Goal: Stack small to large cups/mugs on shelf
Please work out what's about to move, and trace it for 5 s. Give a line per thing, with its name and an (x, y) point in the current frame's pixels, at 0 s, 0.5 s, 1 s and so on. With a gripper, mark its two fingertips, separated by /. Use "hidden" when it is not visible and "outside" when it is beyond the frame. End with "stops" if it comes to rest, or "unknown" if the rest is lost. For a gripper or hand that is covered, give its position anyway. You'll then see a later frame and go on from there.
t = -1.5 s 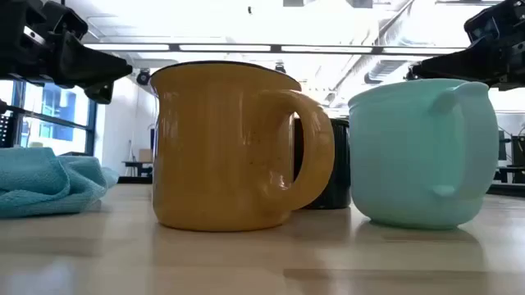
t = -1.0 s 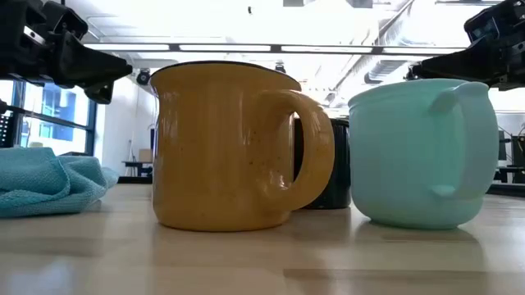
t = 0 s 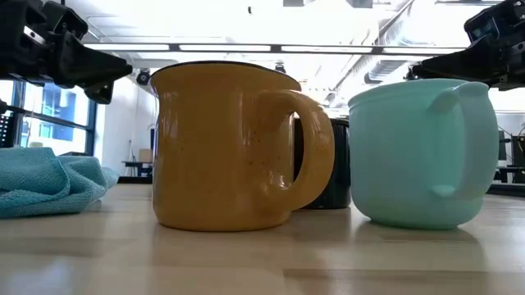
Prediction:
robot's left gripper: (130, 69)/(126, 65) (126, 53)/(122, 44) (132, 60)/(129, 51) (123, 37)/(121, 27) outside outside (213, 12)/(212, 4) (209, 28)/(207, 20) (202, 37)/(200, 27) (197, 96)/(198, 88) (194, 100)/(197, 92)
robot's right gripper: (420, 68)/(413, 72) (419, 69)/(412, 73) (413, 76)/(408, 75) (417, 28)/(411, 41) (414, 27)/(408, 40) (426, 6)/(417, 19) outside outside/(401, 11) (390, 1)/(385, 13) outside/(385, 10) outside/(386, 7)

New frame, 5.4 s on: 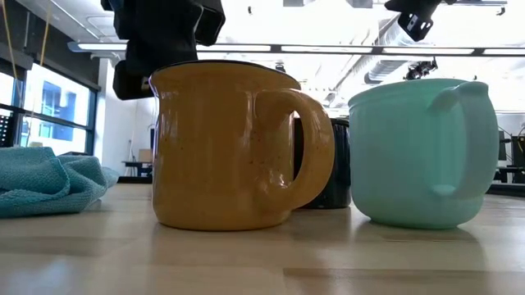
mustard yellow mug: (234, 146) (230, 139) (186, 139) (177, 142) (177, 143) (177, 143) (176, 143) (178, 144) (180, 145) (222, 120) (208, 107)
robot's left gripper: (192, 104)/(196, 95) (188, 114)/(192, 107) (198, 111)/(202, 103) (206, 103)/(209, 95) (193, 97)/(191, 92) (205, 93)/(202, 88) (208, 119)/(205, 115) (210, 118)/(209, 117) (210, 113)/(210, 113) (231, 78)/(231, 78) (219, 74)/(219, 74)
robot's right gripper: outside/(386, 7) outside/(386, 7) outside/(386, 7) outside/(387, 9) (395, 1)/(389, 13) (393, 4)/(387, 15) (393, 4)/(387, 15) (393, 4)/(387, 15) (393, 4)/(388, 15) (394, 19)/(389, 30) (393, 34)/(388, 45)

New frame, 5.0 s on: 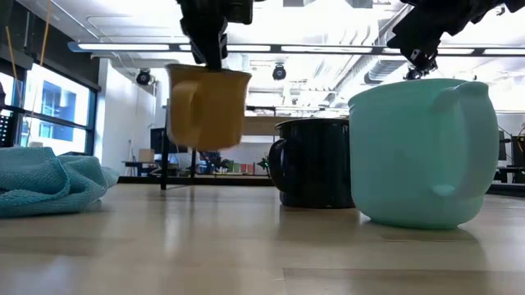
mustard yellow mug: (208, 107) (212, 80) (219, 78) (224, 83) (225, 86) (224, 92) stops
robot's left gripper: (219, 74)/(219, 74) (221, 42)/(221, 42) (213, 65)/(213, 65) (227, 56)/(227, 56) (218, 66)/(218, 66) (221, 72)/(221, 72) (222, 79)/(222, 79) (221, 81)/(221, 81) (224, 84)/(224, 84) stops
robot's right gripper: (393, 34)/(388, 45) (386, 17)/(382, 29) (359, 1)/(356, 14) (331, 10)/(328, 24) outside/(333, 9) stops

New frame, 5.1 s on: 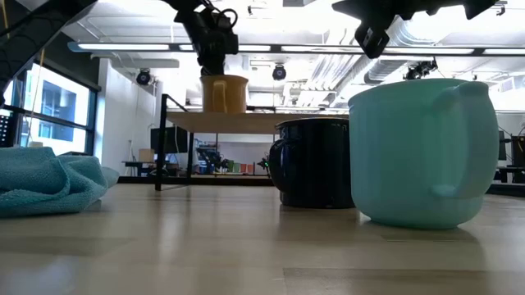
robot's left gripper: (225, 86)/(225, 86) (223, 77)/(223, 77) (222, 75)/(222, 75) (223, 74)/(223, 74) (221, 79)/(221, 79) (219, 82)/(219, 81) (218, 83)/(218, 82) (220, 83)/(220, 82) stops

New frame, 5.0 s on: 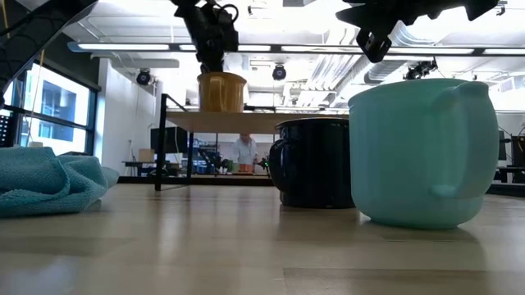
robot's left gripper: (222, 84)/(222, 82) (229, 42)/(229, 41) outside outside outside outside (240, 12)/(242, 9) (198, 17)/(200, 17) (194, 18)/(196, 19) (204, 3)/(207, 2) outside
robot's right gripper: (343, 2)/(338, 16) outside/(337, 13) outside outside outside outside outside outside outside outside/(379, 6) outside

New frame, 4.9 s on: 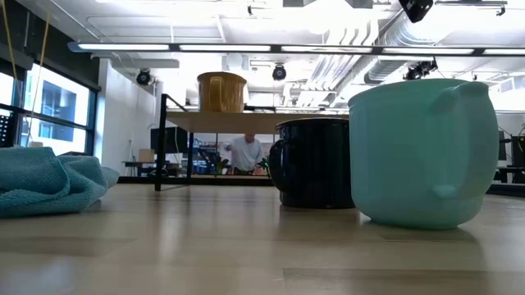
robot's left gripper: outside (208, 0)/outside (217, 44)/(219, 41) (234, 40)/(237, 35) (227, 28)/(230, 22) (194, 18)/(196, 15) (184, 29)/(186, 26) (182, 29)/(184, 26) (176, 28)/(178, 26) stops
robot's right gripper: outside outside outside outside (367, 39)/(366, 50) (349, 57)/(349, 68) (347, 79)/(348, 89) (334, 116)/(335, 124) (327, 125)/(328, 130) (321, 117)/(320, 122) (318, 120)/(318, 124)

